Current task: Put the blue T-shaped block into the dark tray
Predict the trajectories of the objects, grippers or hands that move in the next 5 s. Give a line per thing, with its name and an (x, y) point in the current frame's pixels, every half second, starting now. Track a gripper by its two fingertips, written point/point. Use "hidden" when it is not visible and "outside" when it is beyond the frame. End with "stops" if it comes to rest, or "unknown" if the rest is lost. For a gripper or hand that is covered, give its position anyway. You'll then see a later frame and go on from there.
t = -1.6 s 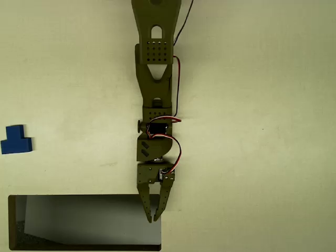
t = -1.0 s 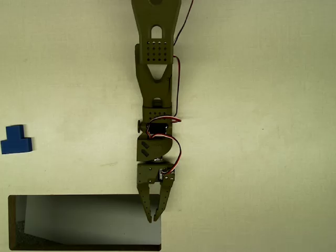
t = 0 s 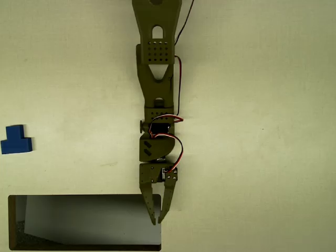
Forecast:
blue T-shaped block: (16, 140) (16, 140) (16, 140) (16, 140) (16, 140) (24, 145) (41, 154) (52, 160) (62, 166) (69, 170) (69, 170)
olive green gripper: (154, 225)/(159, 223) outside outside outside outside outside (7, 163)/(12, 163) (9, 144)/(14, 144) (12, 124)/(17, 125) (19, 123)/(23, 124) (31, 148)/(36, 148)

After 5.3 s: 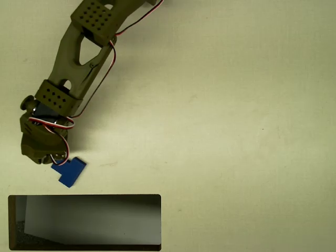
blue T-shaped block: (69, 170) (86, 181) (93, 185) (93, 185) (92, 187) (92, 188) hidden hidden hidden hidden hidden
olive green gripper: (39, 163)/(44, 163) (55, 177)/(60, 176) (70, 174)/(75, 174) (84, 161)/(88, 162) (87, 166)/(92, 167) (94, 183)/(99, 183) (116, 201)/(120, 200) (138, 218)/(142, 217) (146, 224)/(151, 223) (145, 223)/(150, 222) (144, 222)/(149, 220)

